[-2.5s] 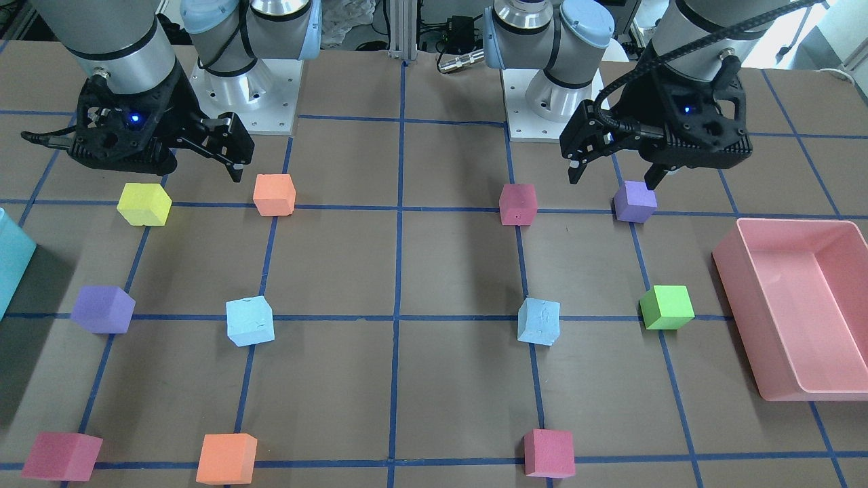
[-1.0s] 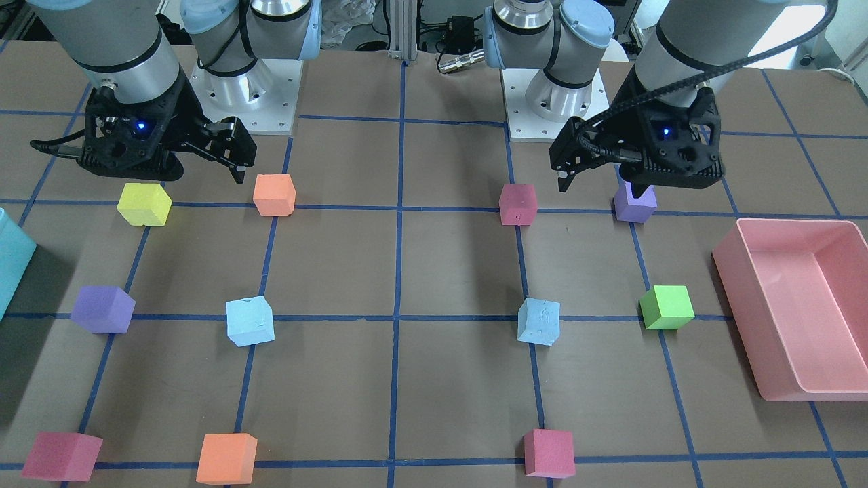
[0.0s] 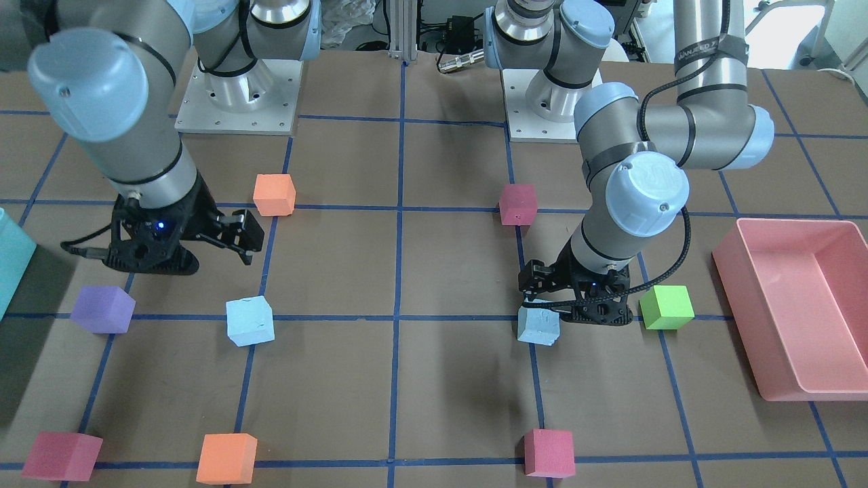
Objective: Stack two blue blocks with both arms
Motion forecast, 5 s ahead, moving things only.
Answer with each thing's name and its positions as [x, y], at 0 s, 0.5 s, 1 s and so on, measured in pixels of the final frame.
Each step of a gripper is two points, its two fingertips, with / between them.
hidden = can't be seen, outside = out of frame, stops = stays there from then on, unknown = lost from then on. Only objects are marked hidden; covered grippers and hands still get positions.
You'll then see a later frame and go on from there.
light blue block: [250, 321] [250, 321] [250, 321] [282, 335] [321, 352] [360, 366] [395, 355] [394, 351] [394, 347] [393, 343] [394, 339]
light blue block: [538, 321] [538, 321] [538, 321] [538, 321] [538, 321] [538, 321] [538, 321] [542, 331] [547, 341] [551, 351] [547, 352]
robot's left gripper: [584, 300]/[532, 297] [574, 312]/[525, 309] [569, 315]/[521, 312] [567, 316]/[519, 313] [565, 319]/[518, 316] [561, 326]/[521, 324] [552, 330]/[525, 328] [563, 339]/[534, 337] [568, 348]/[538, 347] [566, 353]/[534, 353] [561, 354]/[529, 353]
robot's right gripper: [247, 259]/[183, 256] [266, 317]/[208, 320] [277, 324]/[224, 327] [269, 328]/[232, 332] [285, 350]/[250, 349] [377, 375]/[343, 370] [410, 364]/[378, 359] [411, 354]/[379, 351] [404, 353]/[373, 349] [405, 350]/[374, 347] [411, 347]/[379, 344]

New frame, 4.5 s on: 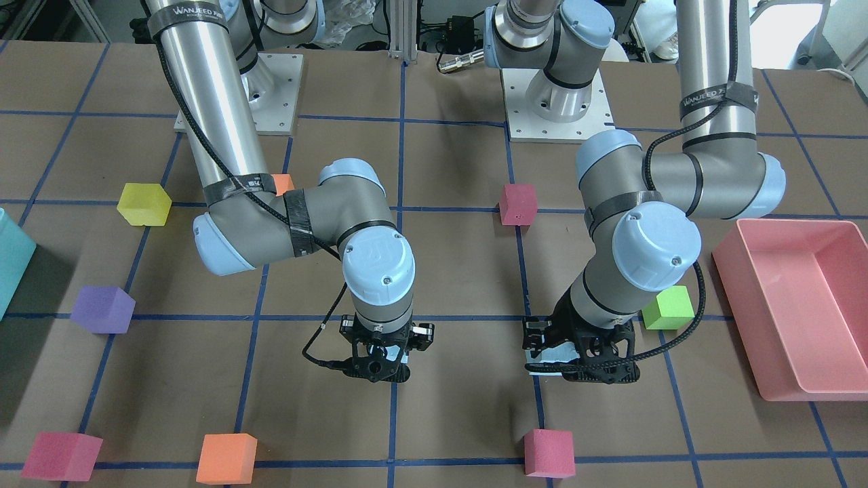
light blue block: [551, 351] [547, 352] [530, 350] [489, 342] [446, 333] [403, 324] [395, 323] stops
robot's left gripper: [566, 353]/[534, 353] [561, 354]/[529, 353] [559, 354]/[528, 353] [519, 345]/[486, 345] [465, 332]/[433, 334] [429, 326]/[397, 328] [412, 325]/[381, 326] [411, 325]/[378, 326] [442, 327]/[382, 327] [586, 275]/[517, 271] [651, 178]/[578, 172]
robot's right gripper: [405, 350]/[374, 347] [411, 347]/[379, 344] [410, 349]/[358, 343] [317, 329]/[255, 320] [245, 237]/[175, 233] [236, 211]/[168, 206] [235, 202]/[166, 197] [234, 197]/[164, 192] [232, 194]/[162, 188] [232, 186]/[162, 180] [233, 183]/[163, 177]

